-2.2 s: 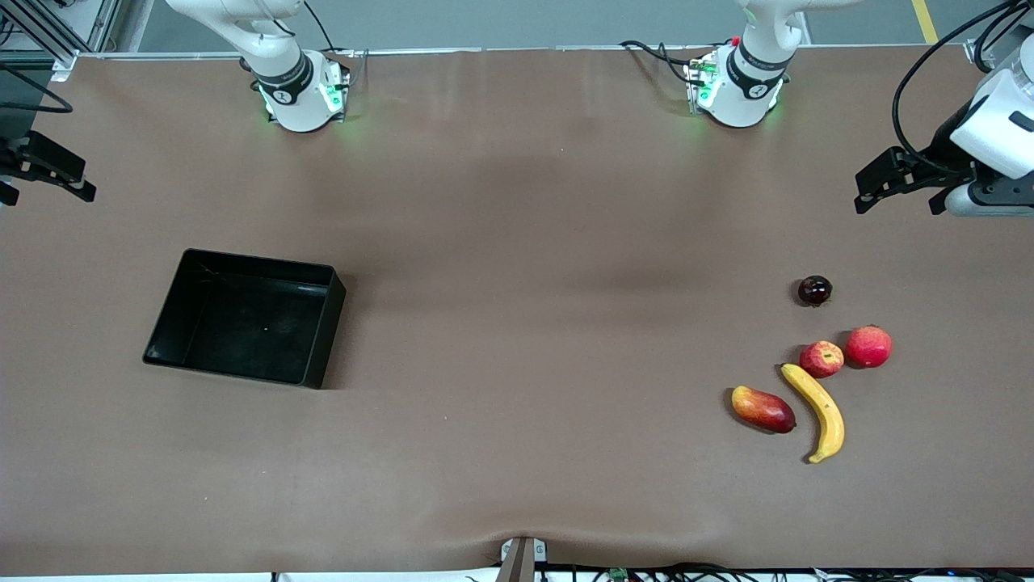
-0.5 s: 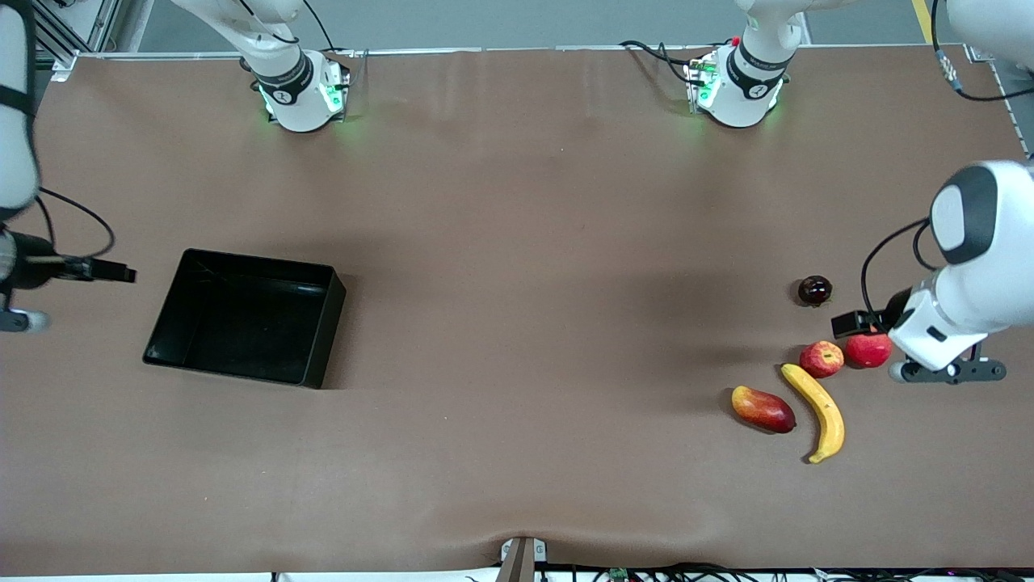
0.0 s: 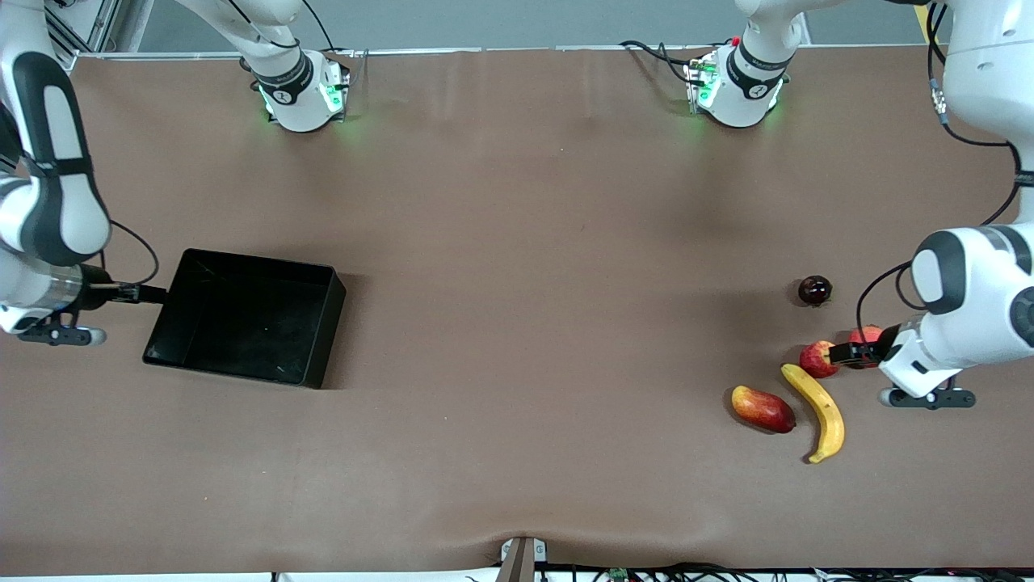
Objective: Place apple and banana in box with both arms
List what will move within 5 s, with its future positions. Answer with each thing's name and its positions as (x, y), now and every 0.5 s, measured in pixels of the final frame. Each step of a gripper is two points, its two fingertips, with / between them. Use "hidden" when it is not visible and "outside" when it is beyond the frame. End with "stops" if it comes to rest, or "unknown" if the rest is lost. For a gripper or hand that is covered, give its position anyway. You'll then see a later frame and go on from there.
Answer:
black box: (246, 318) (246, 317) (243, 314) (249, 311) (313, 311) (443, 305) (520, 302) (547, 306) stops
red-yellow apple: (821, 359) (821, 359) (821, 359) (821, 359) (824, 360) (835, 350) (825, 327) (767, 304) hidden hidden (586, 299)
robot's left gripper: (834, 360)/(881, 360) (807, 356)/(852, 357) (799, 352)/(843, 355) (799, 352)/(844, 356) (806, 357)/(840, 359) (819, 346)/(857, 349) (818, 317)/(861, 318) (748, 294)/(789, 292) (652, 291)/(691, 291) (588, 295)/(622, 299) (566, 292)/(598, 299)
robot's right gripper: (124, 295)/(167, 299) (159, 299)/(179, 300) (168, 299)/(170, 299) (146, 293)/(148, 293) (221, 300)/(224, 300) (357, 287)/(360, 287) (448, 287)/(450, 287) (467, 296)/(473, 296) (419, 312)/(456, 316) (268, 320)/(316, 329) (102, 277)/(160, 285)

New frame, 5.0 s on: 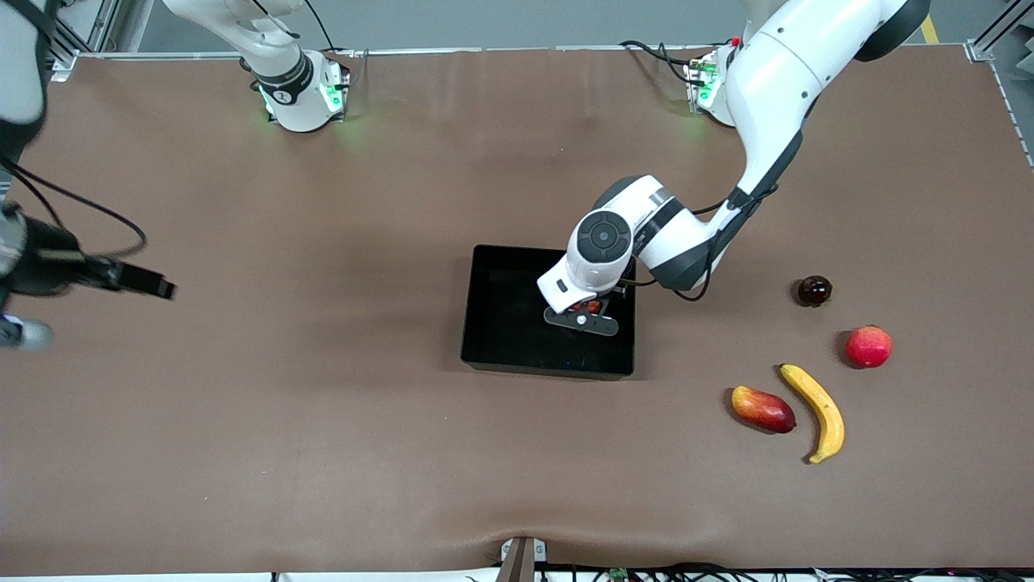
yellow banana: (821, 412) (821, 412) (821, 412) (821, 412) (821, 412) (821, 412) (822, 412) (818, 403) (809, 384) (734, 355) (608, 316)
robot's left gripper: (566, 292)/(598, 299) (564, 290)/(595, 294) (559, 298)/(605, 301) (674, 336)/(726, 326) (776, 376)/(821, 359) (811, 398)/(852, 377) (816, 409)/(853, 388) (824, 411)/(843, 400) (828, 398)/(843, 390) (737, 362)/(753, 353) (601, 313)/(617, 306)
robot's right gripper: (110, 281)/(167, 290) outside/(59, 197) (24, 181)/(93, 182) (29, 195)/(98, 197) (33, 199)/(102, 201) (39, 200)/(107, 201) stops

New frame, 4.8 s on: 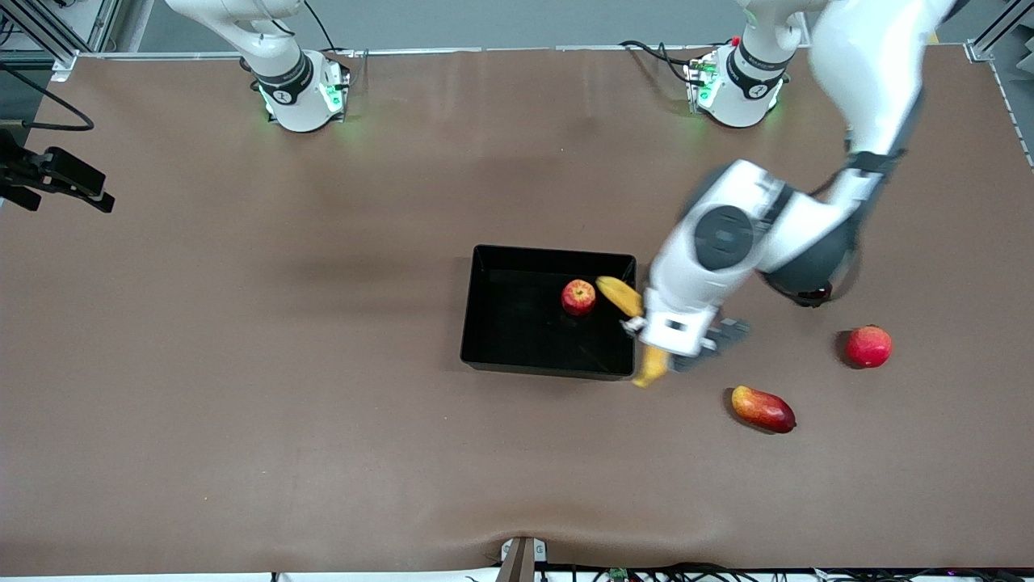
yellow banana: (641, 328) (556, 298) (536, 303) (529, 309) stops
robot's left gripper: (641, 330)/(657, 321) (556, 300)/(572, 295) (536, 304)/(551, 300) (530, 312)/(545, 309) (520, 325)/(552, 317) (610, 344)/(659, 323) (752, 327)/(812, 309) (835, 280)/(904, 272) (873, 214)/(942, 208) (862, 199)/(931, 194) (855, 199)/(923, 194)

